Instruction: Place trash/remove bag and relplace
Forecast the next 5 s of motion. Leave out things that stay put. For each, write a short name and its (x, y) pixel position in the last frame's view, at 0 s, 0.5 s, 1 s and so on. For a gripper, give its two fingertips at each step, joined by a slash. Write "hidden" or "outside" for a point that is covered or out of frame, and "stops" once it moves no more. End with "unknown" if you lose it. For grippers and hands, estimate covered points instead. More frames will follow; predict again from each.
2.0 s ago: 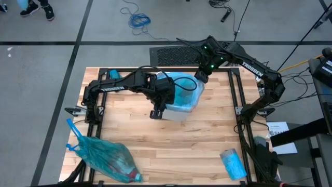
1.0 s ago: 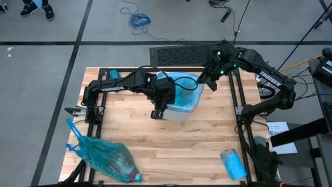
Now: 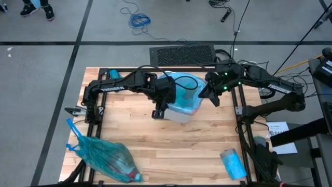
white plastic bin: (180, 98) (181, 98) (179, 97) (178, 96) (177, 95) (175, 94) (176, 94) (175, 94) (174, 92) (170, 85) (167, 83)
light blue bin liner: (182, 93) (182, 94) (180, 94) (179, 92) (177, 90) (176, 87) (176, 88) (175, 88) (174, 86) (170, 78) (167, 75)
robot's left gripper: (168, 104)/(167, 108) (169, 104)/(168, 107) (169, 104)/(169, 107) (168, 103)/(168, 106) (170, 102)/(170, 103) (171, 99)/(171, 106) (163, 94)/(164, 101) (156, 89)/(156, 98) (152, 93)/(151, 101) (153, 96)/(153, 98) (154, 94)/(154, 97)
robot's right gripper: (198, 97)/(198, 97) (197, 104)/(197, 104) (192, 110)/(192, 110) (192, 108)/(192, 108) (196, 99)/(196, 99) (192, 98)/(192, 98) (190, 93)/(190, 93) (187, 94)/(187, 94) (185, 88)/(185, 88) (182, 89)/(182, 89) (182, 86)/(182, 86)

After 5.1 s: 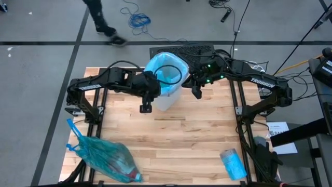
white plastic bin: (166, 82) (167, 82) (167, 82) (166, 82) (165, 78) (162, 73) (158, 75) (154, 76) stops
light blue bin liner: (166, 74) (167, 74) (167, 74) (166, 75) (165, 71) (163, 68) (157, 69) (152, 71) stops
robot's left gripper: (156, 94)/(156, 97) (157, 89)/(157, 92) (160, 89)/(160, 94) (162, 92)/(161, 99) (162, 90)/(162, 92) (167, 92)/(167, 92) (177, 89)/(177, 89) (166, 93)/(167, 96) (164, 88)/(167, 97) (148, 72)/(152, 80) (141, 67)/(144, 75)
robot's right gripper: (182, 86)/(182, 86) (182, 85)/(182, 85) (182, 85)/(182, 85) (182, 86)/(182, 86) (182, 86)/(182, 86) (186, 86)/(186, 86) (196, 81)/(196, 81) (194, 83)/(194, 81) (190, 86)/(190, 80) (179, 88)/(179, 82) (164, 82)/(164, 76)

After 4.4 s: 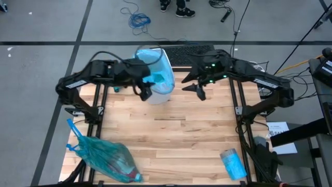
white plastic bin: (156, 77) (155, 77) (155, 77) (156, 78) (160, 89) (161, 105) (162, 109) stops
light blue bin liner: (154, 71) (154, 71) (153, 70) (153, 72) (157, 83) (155, 105) (156, 111) (157, 113) (159, 113) stops
robot's left gripper: (152, 76)/(156, 84) (140, 66)/(144, 74) (133, 66)/(136, 74) (132, 66)/(136, 74) (132, 66)/(136, 74) (133, 77)/(136, 84) (132, 86)/(135, 94) (130, 87)/(133, 95) (134, 90)/(137, 98) (151, 112)/(152, 121) (146, 125)/(144, 133)
robot's right gripper: (183, 89)/(182, 83) (166, 81)/(165, 75) (165, 86)/(164, 80) (163, 87)/(163, 85) (166, 103)/(166, 103) (167, 127)/(167, 127) (167, 134)/(167, 131) (167, 137)/(166, 128) (170, 123)/(170, 114) (172, 95)/(175, 87) (167, 93)/(170, 85)

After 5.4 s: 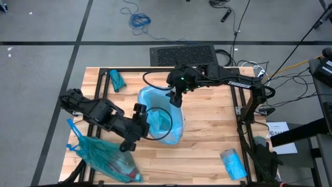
light blue bin liner: (161, 114) (162, 113) (162, 111) (162, 110) (163, 108) (165, 107) (167, 105) stops
robot's left gripper: (149, 125)/(147, 132) (153, 126)/(152, 133) (154, 126)/(153, 129) (153, 127)/(153, 128) (153, 127)/(153, 128) (155, 124)/(155, 125) (155, 125)/(155, 126) stops
robot's right gripper: (166, 94)/(168, 87) (169, 95)/(171, 89) (171, 91)/(171, 91) (171, 87)/(171, 87) (173, 83)/(173, 83) (178, 78)/(178, 78) (178, 85)/(178, 85) (179, 84)/(179, 84) (183, 80)/(184, 77) (179, 80)/(179, 80) (174, 82)/(174, 82)

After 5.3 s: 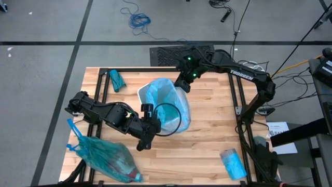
white plastic bin: (163, 106) (162, 106) (161, 108) (161, 109) (164, 112) (165, 113) stops
robot's left gripper: (158, 126)/(157, 127) (157, 126)/(157, 127) (154, 128)/(154, 130) (155, 129)/(155, 130) (150, 131)/(150, 133) (143, 111)/(144, 114) (140, 98)/(141, 100) (132, 96)/(136, 101) (138, 99)/(142, 102) (140, 105)/(144, 107) (144, 110)/(148, 112)
robot's right gripper: (174, 86)/(174, 86) (176, 79)/(176, 79) (171, 94)/(171, 94) (166, 112)/(166, 112) stops

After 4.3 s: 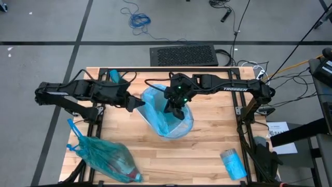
white plastic bin: (164, 114) (166, 114) (167, 114) (168, 114) (168, 114) (167, 114) (169, 114) (172, 115) (174, 116) stops
light blue bin liner: (166, 112) (167, 111) (168, 111) (169, 110) (168, 109) (166, 108) (169, 109) (171, 111) (173, 112) stops
robot's left gripper: (141, 101)/(145, 103) (141, 107)/(145, 109) (147, 110)/(149, 112) (147, 109)/(147, 109) (137, 114)/(137, 114) (137, 113)/(137, 113) (145, 116)/(145, 116) (152, 120)/(152, 120) (149, 122)/(150, 123) (148, 121)/(151, 125) (145, 128)/(147, 132)

